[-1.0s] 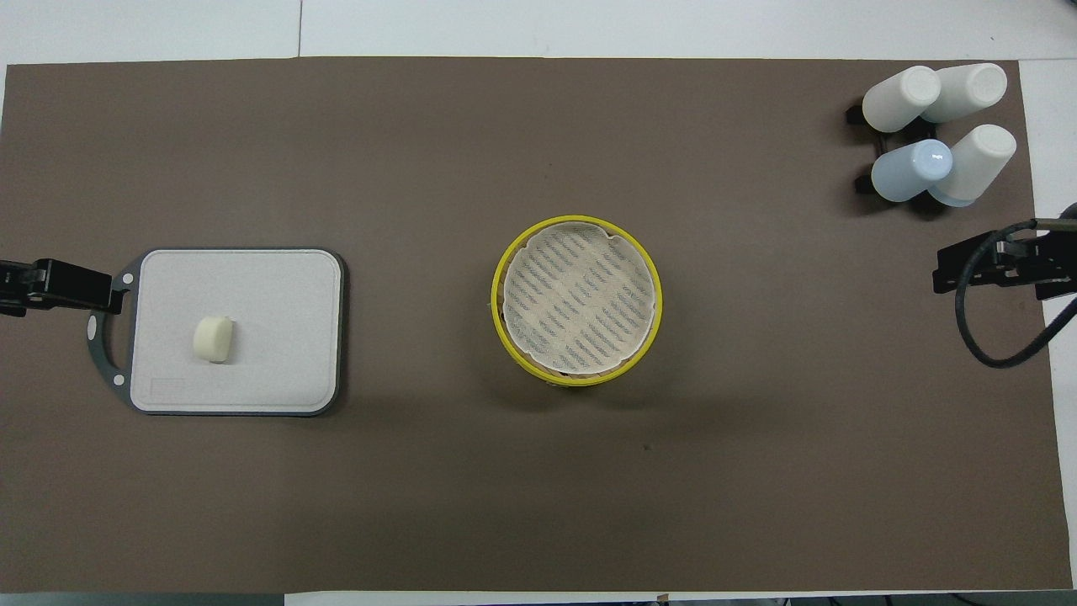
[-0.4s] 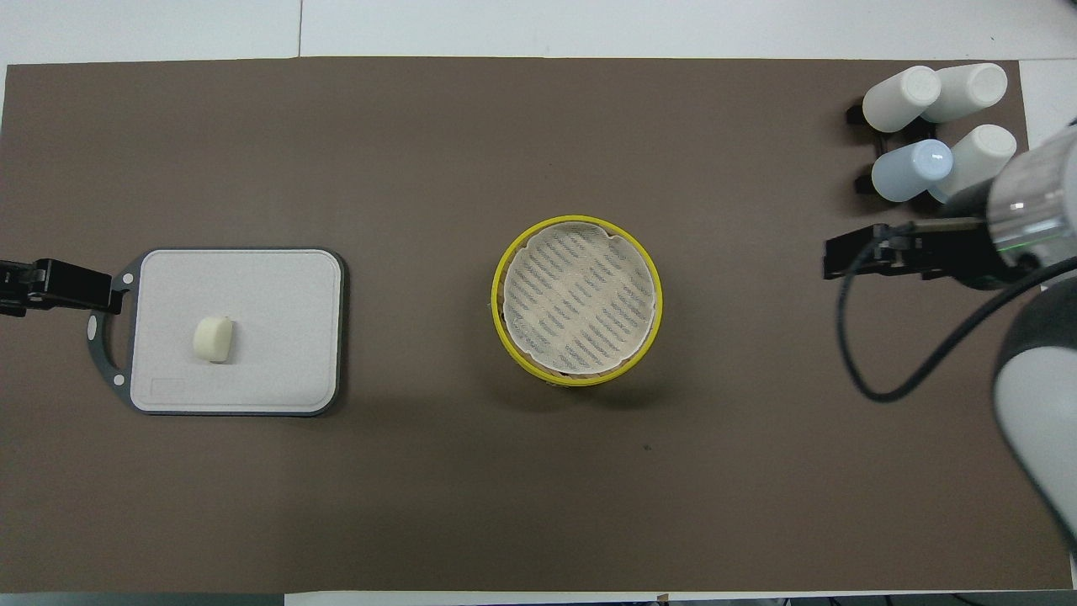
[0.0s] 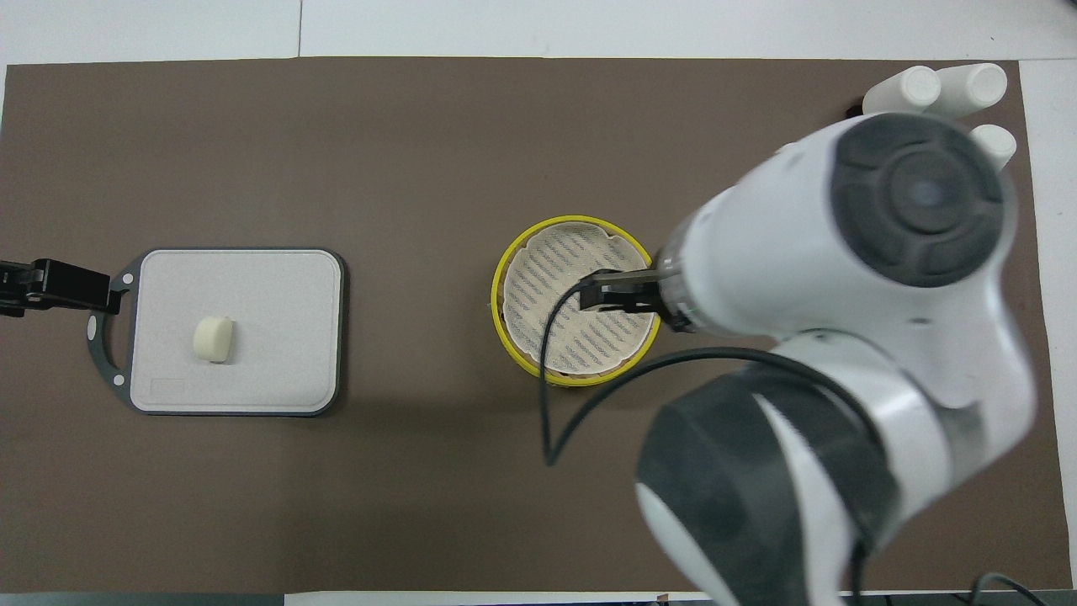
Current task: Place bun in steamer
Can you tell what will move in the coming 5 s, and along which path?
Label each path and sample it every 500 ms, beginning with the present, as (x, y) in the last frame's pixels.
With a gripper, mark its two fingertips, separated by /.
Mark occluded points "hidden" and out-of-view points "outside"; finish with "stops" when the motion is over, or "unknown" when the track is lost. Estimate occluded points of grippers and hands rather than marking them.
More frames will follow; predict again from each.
white bun: (212, 338) (212, 338) (212, 338) (214, 338) (217, 325) (419, 276) hidden hidden (554, 295) hidden hidden
yellow-rimmed steamer lid: (577, 300) (577, 300) (577, 300) (579, 301) (648, 283) (913, 280) (1011, 298) (1007, 298) (852, 297) (685, 292) (591, 293)
robot's left gripper: (111, 300)/(23, 304) (176, 328)/(107, 326) (227, 331)/(168, 323) (227, 335)/(192, 330) (226, 317)/(210, 318) (430, 257)/(414, 264) (548, 280)/(532, 285) (566, 281)/(525, 297) (443, 256)/(378, 287) (201, 276)/(123, 292) (159, 310)/(74, 314)
robot's right gripper: (619, 300)/(537, 299) (539, 304)/(471, 307) (519, 322)/(474, 326) (503, 323)/(495, 323) (555, 296)/(548, 297) (851, 301)/(843, 303) (956, 326)/(949, 329) (949, 327)/(942, 330) (837, 318)/(830, 321) (536, 312)/(529, 313) (508, 304)/(501, 306)

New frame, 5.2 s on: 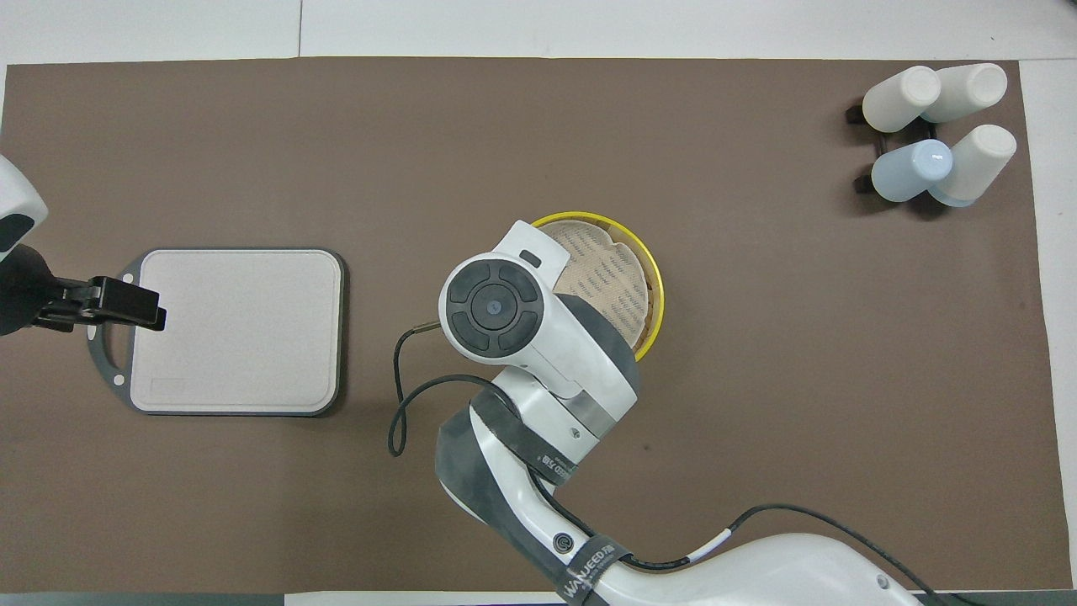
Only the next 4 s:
robot's left gripper: (153, 317)/(68, 321) (143, 304)/(56, 308) (133, 294)/(43, 298) (122, 290)/(30, 293) stops
robot's right gripper: (499, 311)/(493, 312) (497, 308)/(491, 310) (498, 310)/(486, 311) (525, 310)/(464, 313) (670, 260)/(590, 259) (932, 286)/(838, 293) (972, 274)/(879, 276) (979, 264)/(886, 265) (999, 262)/(906, 258)

